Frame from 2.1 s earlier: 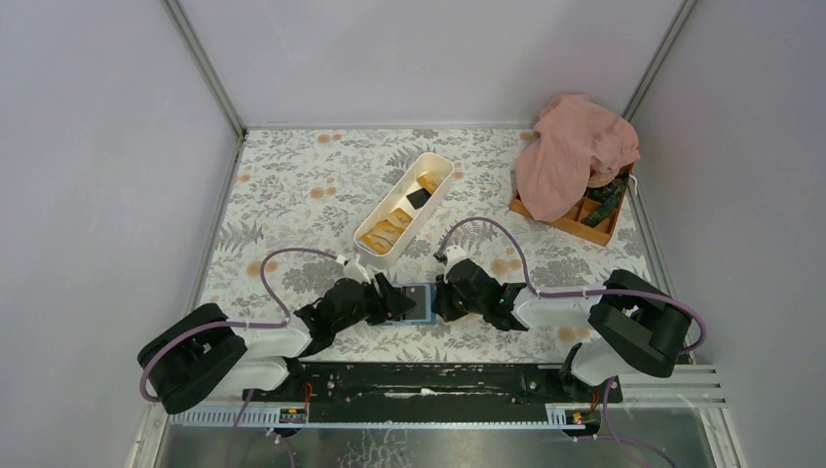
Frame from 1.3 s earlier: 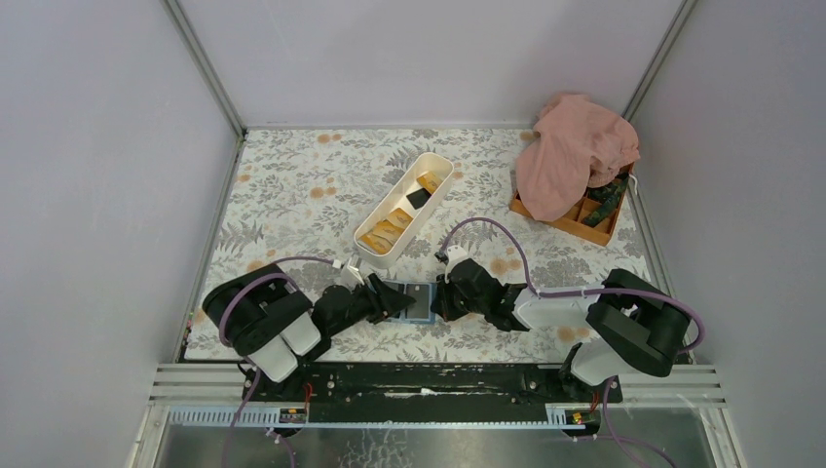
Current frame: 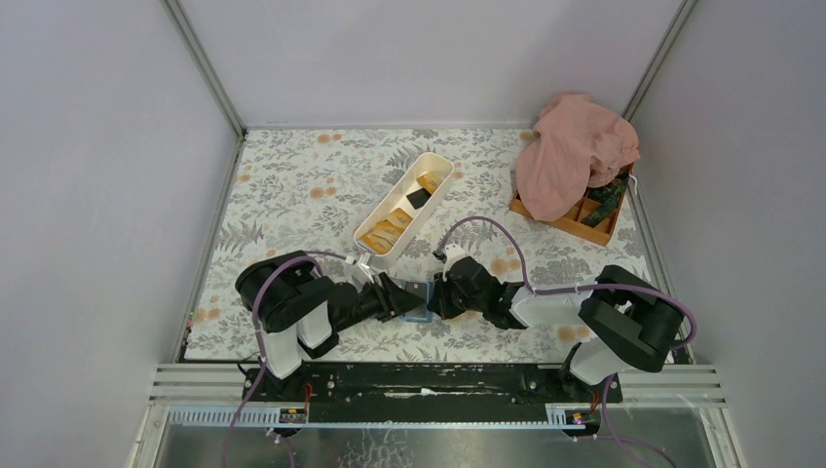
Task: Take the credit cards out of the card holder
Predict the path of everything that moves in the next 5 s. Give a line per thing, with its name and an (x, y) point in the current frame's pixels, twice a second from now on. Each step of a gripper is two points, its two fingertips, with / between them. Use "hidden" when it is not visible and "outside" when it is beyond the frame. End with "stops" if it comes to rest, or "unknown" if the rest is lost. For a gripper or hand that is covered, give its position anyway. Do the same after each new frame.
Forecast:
black credit card: (412, 299) (411, 299) (410, 301) (408, 297) (405, 296) (404, 301) (403, 300) (401, 297) (396, 292) (390, 286) (387, 285)
robot's left gripper: (419, 301)/(425, 298) (417, 305)/(423, 302) (414, 305)/(419, 303) (410, 298)/(414, 296) (408, 299)/(412, 298) (407, 303)/(411, 300) (407, 303)/(411, 300) (406, 300)/(410, 298) (401, 294)/(405, 292) (397, 287)/(399, 286) (393, 286)/(393, 286)
robot's right gripper: (428, 307)/(428, 307) (429, 306)/(429, 306) (430, 305)/(430, 305) (436, 302)/(436, 302) (436, 302)/(436, 302) (432, 303)/(432, 303) (419, 303)/(419, 303) (419, 299)/(419, 299) stops

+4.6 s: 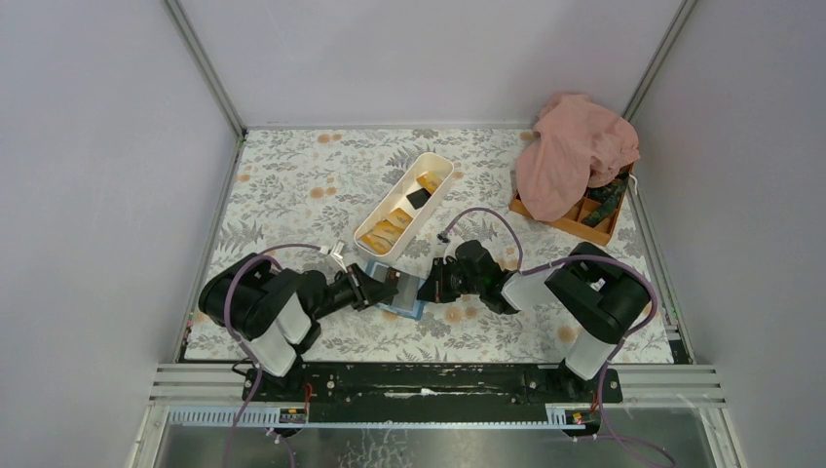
black credit card: (388, 284) (386, 286) (383, 287) (388, 274) (390, 266) (390, 264) (392, 238) (400, 212) hidden hidden (421, 201)
robot's left gripper: (396, 286)/(397, 286) (390, 285)/(390, 285) (384, 288)/(384, 288) (390, 278)/(390, 278) (390, 269)/(390, 269) (394, 271)/(394, 271) (386, 269)/(391, 272) (370, 279)/(380, 278) (361, 290)/(373, 287) stops
robot's right gripper: (417, 295)/(417, 295) (416, 294)/(416, 294) (419, 297)/(419, 297) (419, 290)/(422, 287) (405, 283)/(407, 278) (397, 269)/(398, 267) (394, 256)/(394, 256) (403, 211)/(403, 211) (405, 214)/(405, 214) (402, 197)/(402, 197) (422, 182)/(422, 182)

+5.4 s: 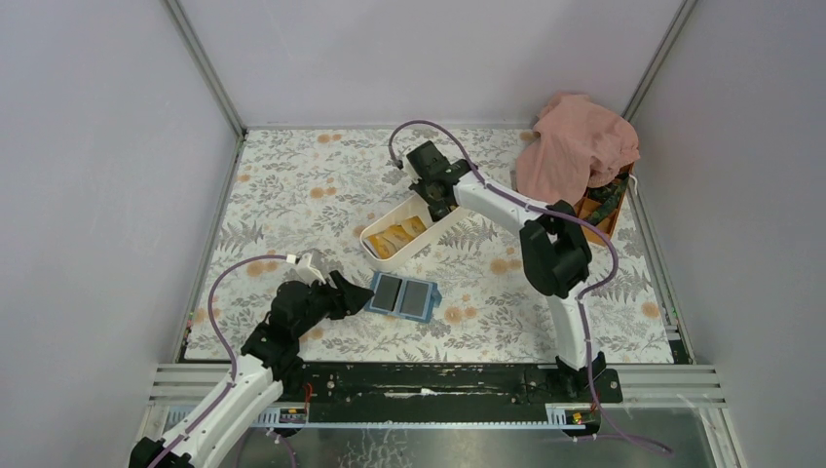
black credit card: (439, 212) (442, 214) (446, 217) (444, 221) (444, 222) (444, 222) (452, 231) hidden (462, 229) hidden hidden
white oblong tray: (418, 224) (420, 227) (423, 231) (423, 231) (423, 231) (424, 231) (432, 235) (436, 235) (437, 231) (438, 225) (436, 220)
robot's left gripper: (361, 295)/(374, 293) (362, 295)/(374, 293) (362, 295)/(375, 294) (363, 298)/(375, 297) (370, 291)/(382, 288) (381, 287)/(391, 283) (391, 269)/(401, 265) (387, 257)/(399, 254) (368, 243)/(380, 239) (362, 264)/(374, 260) (362, 293)/(374, 289)
robot's right gripper: (442, 200)/(442, 200) (450, 202)/(450, 202) (448, 214)/(448, 214) (438, 208)/(455, 194) (464, 205)/(464, 205) (463, 216)/(463, 216) (470, 229)/(470, 229) (459, 223)/(462, 222) (415, 282)/(417, 280) (395, 261)/(400, 258) (417, 262)/(423, 260)

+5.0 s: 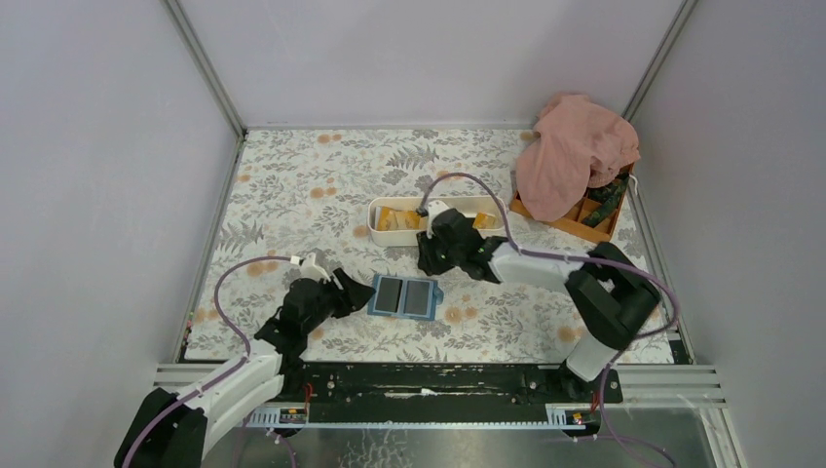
blue card holder: (403, 297) (404, 297) (405, 296) (405, 296) (410, 294) (423, 291) stops
robot's left gripper: (362, 293)/(375, 289) (384, 300)/(396, 298) (398, 308)/(410, 307) (396, 300)/(408, 301) (370, 306)/(385, 305) (392, 305)/(406, 304) (394, 306)/(406, 305) (395, 299)/(406, 300) stops
robot's right gripper: (419, 264)/(425, 262) (428, 293)/(433, 290) (435, 298)/(441, 295) (433, 299)/(439, 296) (428, 302)/(439, 297) (430, 300)/(441, 295) (428, 297)/(438, 293) (424, 299)/(434, 295) (422, 300)/(431, 297) (419, 300)/(429, 297) (412, 289)/(421, 287)

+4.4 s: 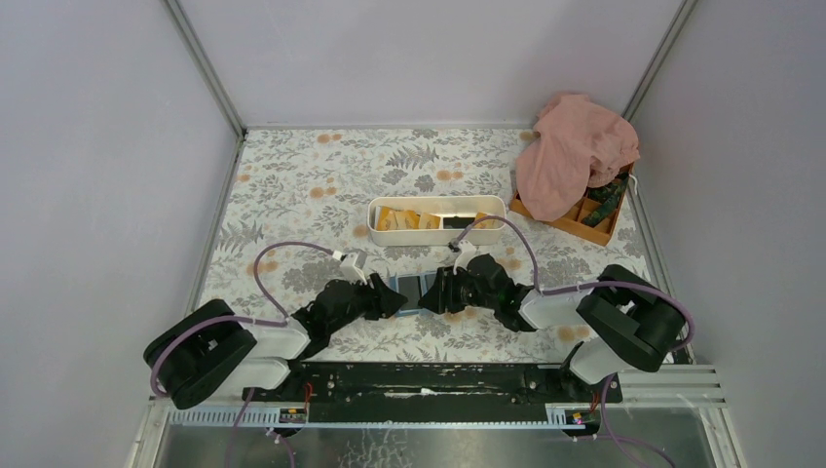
robot's right gripper: (419, 301)/(429, 299) (412, 288)/(421, 286) stops

